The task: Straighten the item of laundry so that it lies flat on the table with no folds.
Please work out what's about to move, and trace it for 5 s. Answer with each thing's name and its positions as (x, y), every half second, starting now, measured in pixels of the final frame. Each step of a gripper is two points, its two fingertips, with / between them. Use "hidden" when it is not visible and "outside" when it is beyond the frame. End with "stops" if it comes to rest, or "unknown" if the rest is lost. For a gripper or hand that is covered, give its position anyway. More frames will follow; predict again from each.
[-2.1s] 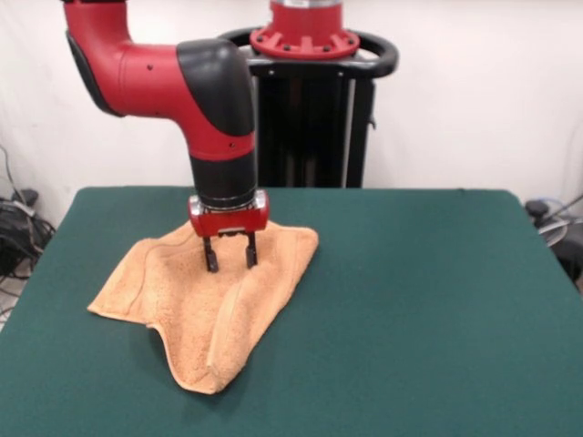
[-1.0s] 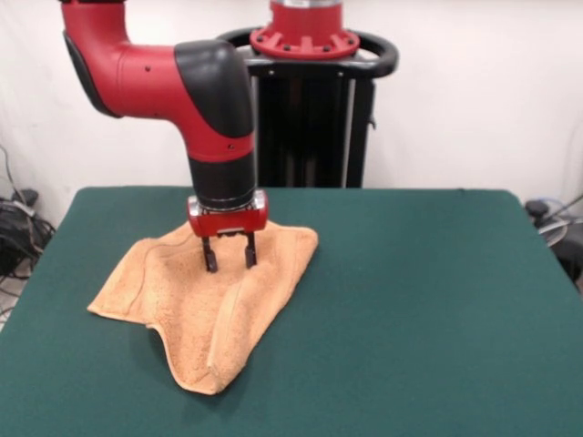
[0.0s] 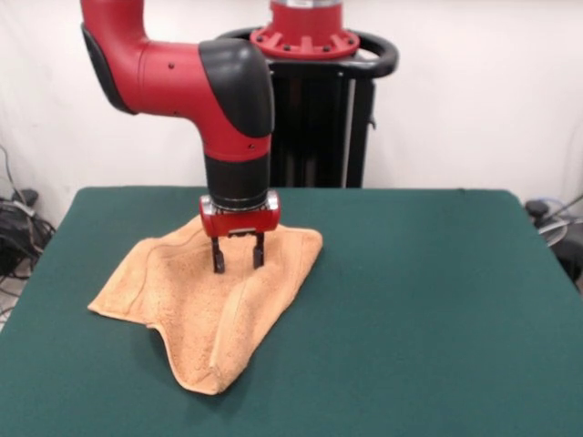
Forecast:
orange towel: (210, 291) (210, 291) (209, 291) (209, 291) (209, 292) (210, 293) (212, 295) (219, 298) (231, 300) (236, 301) (236, 301)
gripper: (259, 265)/(232, 269) (258, 265)/(231, 269) (246, 265)/(246, 265) (246, 265)/(246, 265) (243, 260)/(243, 260) (240, 231)/(240, 231) (246, 225)/(246, 225) (291, 245)/(291, 245) (363, 255)/(363, 255) (371, 238)/(371, 238) (344, 239)/(344, 239)

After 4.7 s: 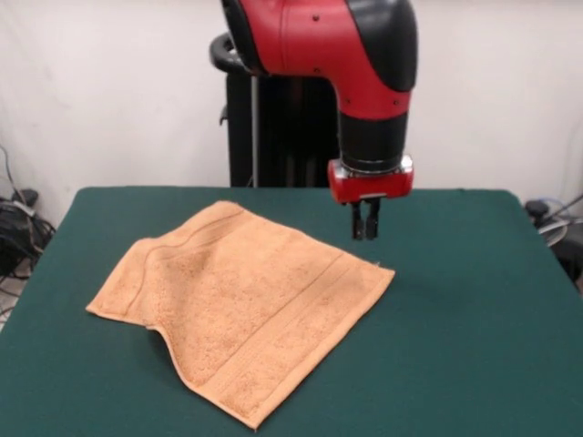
gripper: (368, 236)/(368, 236) (315, 247)/(315, 247) (224, 272)/(224, 272) (178, 286)/(178, 286) (169, 292)/(169, 292) (154, 292)/(154, 292) (143, 296)/(143, 296) (134, 297)/(134, 297) (106, 297)/(106, 297) (90, 301)/(88, 301) (107, 303)/(74, 303)

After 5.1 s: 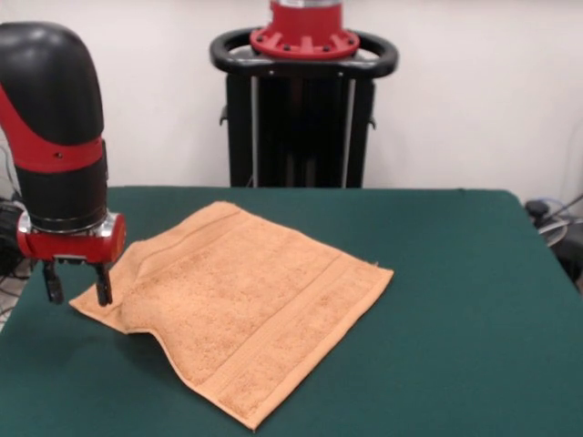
gripper: (107, 303)/(73, 303) (95, 310)/(62, 310) (77, 330)/(44, 331) (78, 319)/(46, 320) (83, 301)/(51, 302) (97, 299)/(66, 300) (115, 303)/(85, 305) (116, 304)/(85, 307) (100, 306)/(97, 306) stops

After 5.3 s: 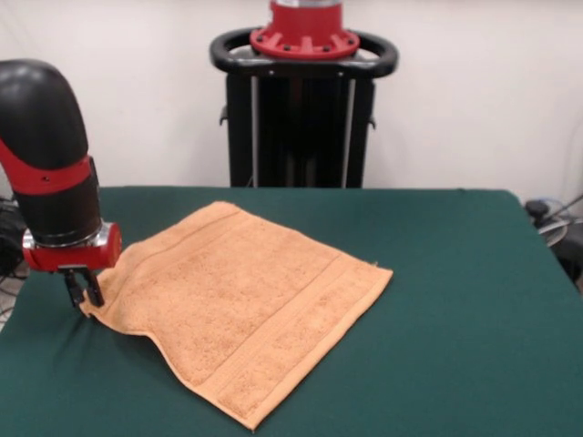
gripper: (99, 306)/(98, 306) (98, 306)/(98, 306) (98, 306)/(98, 306) (98, 305)/(97, 306) (98, 305)/(97, 305) (91, 304)/(91, 304) (90, 304)/(90, 304) (91, 304)/(90, 304) (90, 304)/(86, 304) (59, 303)/(28, 306) (22, 301)/outside

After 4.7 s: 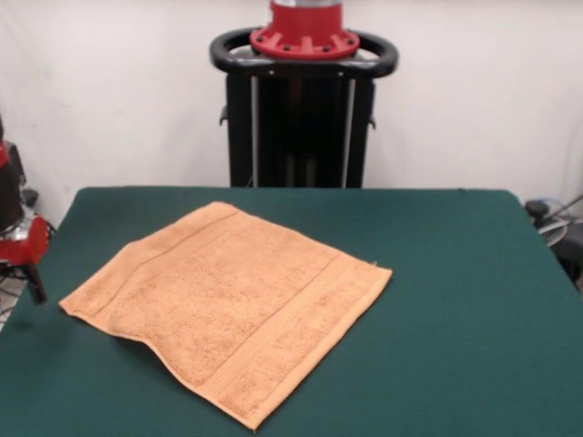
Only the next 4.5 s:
gripper: (41, 303)/(8, 305) (15, 297)/outside (41, 278)/(7, 280) (110, 284)/(76, 288) (165, 302)/(131, 309) (181, 305)/(147, 312) (153, 314)/(116, 320) (93, 338)/(51, 342) (30, 357)/outside (28, 362)/outside

